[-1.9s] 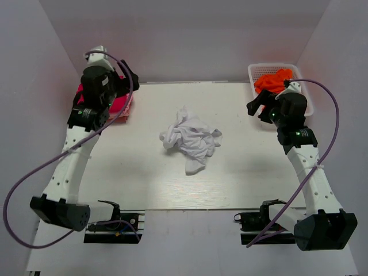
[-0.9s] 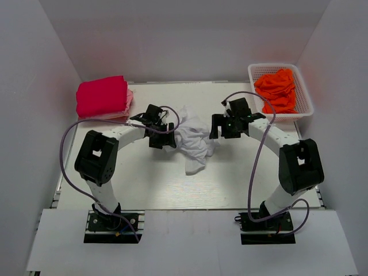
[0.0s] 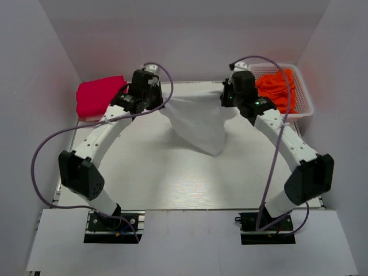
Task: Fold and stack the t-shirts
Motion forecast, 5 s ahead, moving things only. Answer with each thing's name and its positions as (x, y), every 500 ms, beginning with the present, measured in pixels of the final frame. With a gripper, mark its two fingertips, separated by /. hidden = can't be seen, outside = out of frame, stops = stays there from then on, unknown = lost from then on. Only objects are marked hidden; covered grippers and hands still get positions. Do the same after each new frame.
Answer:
white t-shirt: (198, 117) (201, 91) (192, 131) (185, 136) (183, 132) (183, 132) (183, 130) (183, 123) (184, 124) (184, 124) (186, 106)
robot's left gripper: (163, 104)/(163, 104) (152, 79)/(152, 79) (156, 97)/(159, 96) (147, 118)/(165, 114) (175, 168)/(192, 174) (179, 179)/(190, 184) (186, 161)/(186, 161) (186, 119)/(186, 119) (173, 120)/(173, 120) (170, 118)/(170, 118) (141, 72)/(141, 72)
robot's right gripper: (222, 97)/(222, 97) (249, 74)/(249, 74) (219, 106)/(221, 105) (214, 119)/(232, 119) (235, 134)/(253, 138) (234, 142)/(252, 146) (224, 154)/(241, 156) (207, 165)/(222, 163) (196, 166)/(208, 163) (206, 160)/(206, 160) (256, 103)/(256, 103)

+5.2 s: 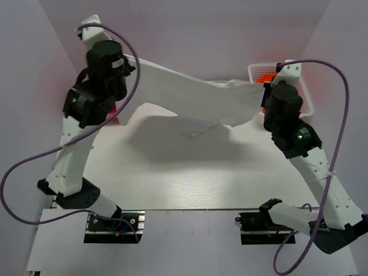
white t-shirt: (187, 98) (198, 93) (213, 126) (201, 161) (196, 151) (191, 136) (190, 139) (187, 143) (187, 145) stops
robot's left gripper: (119, 56)/(119, 56) (82, 48)/(82, 48) (76, 67)/(76, 67) (141, 90)/(141, 90) (146, 106)/(146, 106) (148, 88)/(148, 88) (143, 96)/(143, 96) (138, 98)/(140, 98) (126, 96)/(142, 91) (152, 95)/(165, 91) (150, 111)/(164, 106)
robot's right gripper: (275, 87)/(275, 87) (337, 44)/(337, 44) outside (263, 71)/(263, 71) (235, 85)/(235, 85) (233, 81)/(233, 81) (241, 103)/(241, 103) (233, 133)/(233, 132) (218, 133)/(235, 129) (199, 124)/(214, 121) (187, 136)/(198, 132)

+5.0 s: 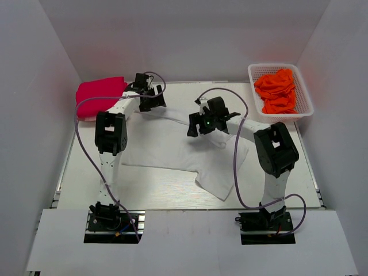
white t-shirt: (187, 147) (186, 149) (190, 149) (198, 147) (201, 146) (201, 153) (201, 154) (198, 149) (195, 138) stops
robot's left gripper: (151, 110)/(165, 106) (143, 113)/(158, 109) (141, 120)/(156, 115) (142, 105)/(158, 100) (148, 110)/(163, 106) (142, 127)/(157, 122) (136, 134)/(152, 129) (137, 122)/(153, 117) (140, 107)/(155, 103) (135, 113)/(152, 106) (129, 180)/(143, 169)
robot's right gripper: (188, 134)/(199, 130) (194, 126)/(208, 124) (209, 133)/(223, 136) (222, 130)/(237, 134) (225, 131)/(240, 133) (226, 131)/(241, 133) (226, 130)/(242, 133) (226, 127)/(241, 127) (221, 114)/(236, 113) (226, 121)/(243, 122) (233, 174)/(251, 178)

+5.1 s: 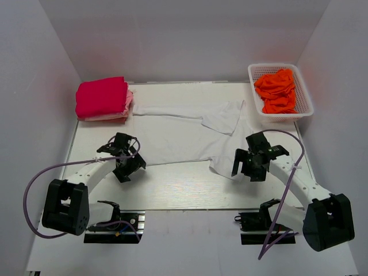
white t-shirt: (195, 138) (195, 138) (195, 138) (194, 135) (194, 129) (194, 124) (194, 121) (195, 120) (190, 126) (186, 137) (188, 144)
robot's left gripper: (130, 179)/(144, 168) (134, 168)/(138, 164) (137, 163)/(137, 163) (139, 158)/(139, 158) (141, 137)/(141, 137) (138, 123)/(138, 123) (136, 120)/(142, 113) (141, 114)/(154, 104) (149, 127)/(164, 120) (184, 182)/(200, 180) (194, 161)/(209, 164)
robot's right gripper: (232, 175)/(250, 180) (231, 179)/(248, 185) (228, 178)/(243, 183) (232, 173)/(232, 173) (231, 131)/(231, 131) (234, 107)/(234, 107) (234, 99)/(234, 99) (221, 102)/(235, 104) (218, 122)/(233, 125) (199, 101)/(211, 103) (193, 94)/(206, 93)

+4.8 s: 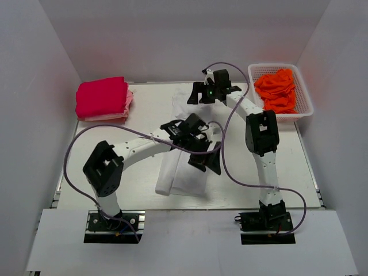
white t-shirt: (187, 144) (189, 144) (190, 141) (194, 129) (194, 127) (194, 126) (194, 126) (195, 127) (200, 133) (199, 122) (199, 116)
robot's left gripper: (206, 171)/(220, 173) (154, 163)/(173, 157) (141, 174)/(158, 164) (146, 162)/(164, 155) (160, 167)/(177, 161) (175, 173)/(190, 172) (176, 175)/(187, 175) (184, 175)/(184, 175) (179, 179)/(179, 179) (186, 142)/(186, 142) (185, 115)/(185, 115)
robot's right gripper: (188, 102)/(200, 101) (194, 122)/(209, 122) (191, 138)/(207, 138) (198, 117)/(212, 116) (214, 137)/(230, 137) (221, 158)/(237, 161) (222, 163)/(231, 165) (224, 166)/(224, 166) (223, 176)/(223, 176) (218, 140)/(218, 140) (215, 114)/(215, 114)

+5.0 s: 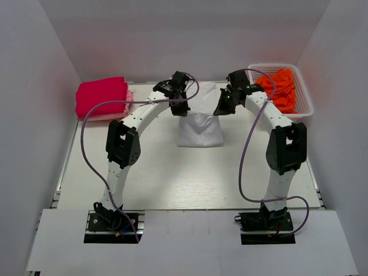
white t-shirt: (199, 116) (198, 114) (198, 112) (198, 112) (198, 112) (200, 113) (198, 136) (201, 138) (200, 128) (197, 123) (197, 122)
robot's left gripper: (185, 115)/(185, 115) (181, 113)/(181, 113) (175, 109)/(190, 105) (171, 133)/(187, 130) (174, 140)/(183, 138) (179, 140)/(179, 140) (177, 160)/(177, 160) (177, 125)/(177, 125) (173, 110)/(173, 110) (170, 108)/(170, 108) (159, 115)/(173, 106)
robot's right gripper: (215, 114)/(215, 114) (215, 110)/(215, 110) (211, 100)/(224, 106) (218, 127)/(231, 133) (218, 135)/(224, 138) (219, 140)/(219, 140) (222, 156)/(222, 156) (225, 127)/(225, 127) (221, 107)/(221, 107) (213, 101)/(213, 101) (208, 94)/(218, 99)

